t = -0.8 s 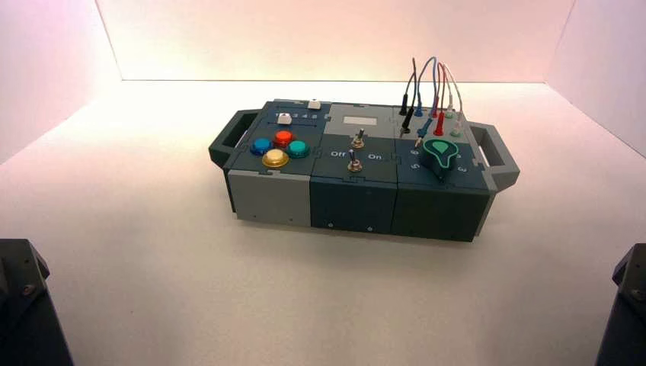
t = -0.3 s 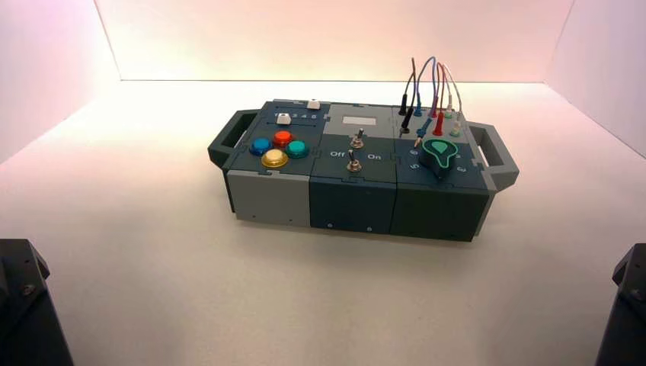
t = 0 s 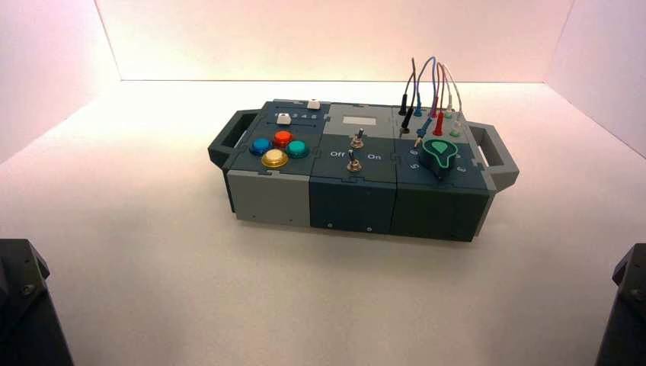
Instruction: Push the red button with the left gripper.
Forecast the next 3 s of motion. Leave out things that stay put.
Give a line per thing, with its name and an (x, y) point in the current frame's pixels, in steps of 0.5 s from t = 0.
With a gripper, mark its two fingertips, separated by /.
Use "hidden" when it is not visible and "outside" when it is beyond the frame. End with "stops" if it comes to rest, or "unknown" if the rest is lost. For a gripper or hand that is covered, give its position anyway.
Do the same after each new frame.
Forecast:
robot's left gripper: outside outside (282, 72)/(282, 72) (291, 90)/(291, 90) (286, 118)/(286, 119) (286, 135)/(286, 135) (289, 132)/(289, 132)

